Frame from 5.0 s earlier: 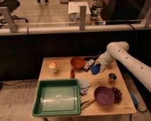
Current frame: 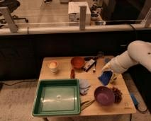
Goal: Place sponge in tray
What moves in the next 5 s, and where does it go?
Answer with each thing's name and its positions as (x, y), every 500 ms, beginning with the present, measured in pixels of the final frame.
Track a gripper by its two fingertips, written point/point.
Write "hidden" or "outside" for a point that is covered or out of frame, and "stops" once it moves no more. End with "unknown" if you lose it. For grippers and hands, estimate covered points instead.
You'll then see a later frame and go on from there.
blue sponge: (105, 78) (106, 82) (105, 85) (93, 81) (84, 80) (76, 82) (74, 84) (71, 86) (68, 89) (65, 91) (62, 93)
robot's right gripper: (106, 74)/(105, 74) (106, 79)/(105, 78) (104, 81)/(103, 80) (93, 77)/(92, 77) (83, 77)/(82, 76) (76, 79)/(75, 79) (72, 83)/(71, 82) (70, 85)/(68, 85) (65, 89)/(64, 88) (67, 91)/(61, 89) (70, 92)/(56, 89)

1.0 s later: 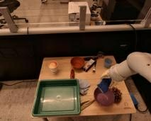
blue sponge: (105, 85) (93, 81) (84, 80) (76, 82) (74, 84) (71, 86) (68, 89) (65, 91) (62, 93) (62, 95) (62, 98)
robot's right gripper: (104, 81)/(103, 80) (93, 77)/(92, 77) (83, 77)/(82, 76) (76, 79)/(75, 79) (72, 83)/(71, 82) (70, 85)/(68, 85) (65, 89)/(64, 88) (67, 91)/(61, 89) (70, 92)/(56, 89) (69, 92)/(54, 89) (66, 92)/(54, 89)

